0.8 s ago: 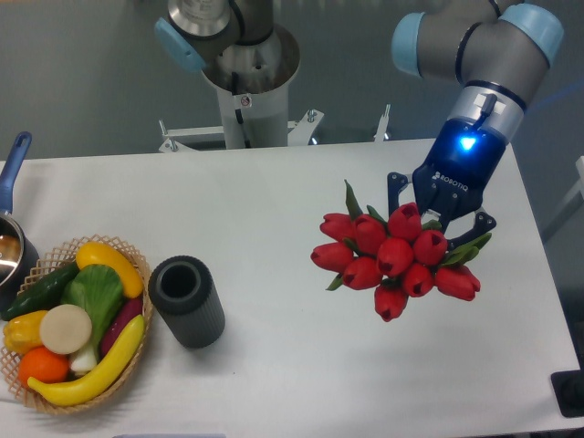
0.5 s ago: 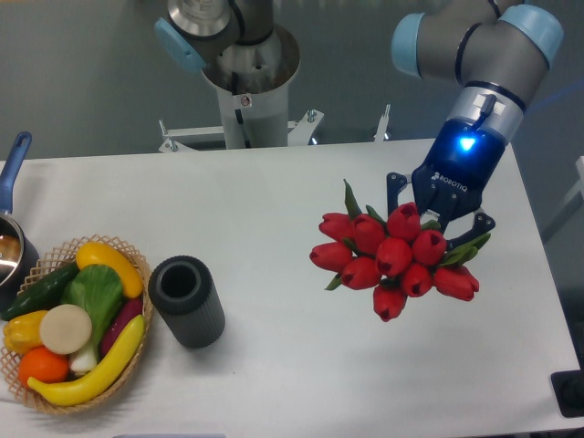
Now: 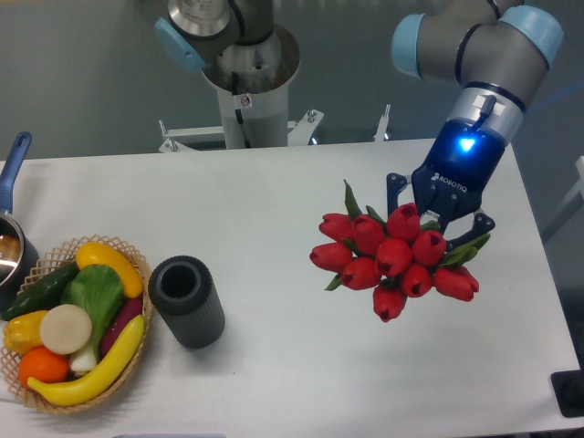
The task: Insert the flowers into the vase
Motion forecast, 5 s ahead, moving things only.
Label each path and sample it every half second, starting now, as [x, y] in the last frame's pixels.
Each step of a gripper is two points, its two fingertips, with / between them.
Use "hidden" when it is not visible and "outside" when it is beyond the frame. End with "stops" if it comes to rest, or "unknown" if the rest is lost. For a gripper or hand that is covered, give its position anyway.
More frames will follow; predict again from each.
red tulip bouquet: [396, 256] [356, 249] [298, 237] [185, 216] [119, 195] [104, 194] [110, 208] [128, 226] [147, 245] [160, 255] [172, 257]
gripper: [414, 274]/[392, 263] [401, 282]/[380, 270] [334, 281]/[314, 265] [208, 267]/[195, 247] [134, 249]/[125, 228] [122, 246]/[113, 225] [127, 253]/[118, 232] [149, 271]/[139, 251] [165, 288]/[156, 269] [168, 290]/[158, 271] [176, 299]/[164, 276]

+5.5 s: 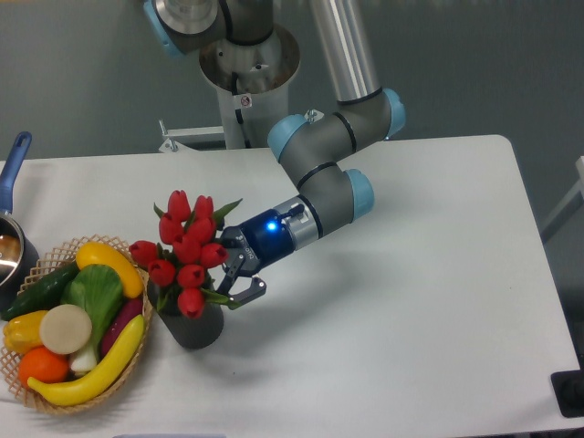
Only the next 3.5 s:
red tulip bouquet: [185, 259] [187, 252] [187, 248] stops
gripper: [193, 304]/[171, 263] [194, 293]/[167, 244] [191, 288]/[165, 242] [222, 285]/[193, 241] [320, 278]/[281, 243] [464, 248]/[404, 226] [518, 194]/[456, 177] [536, 161]/[483, 137]

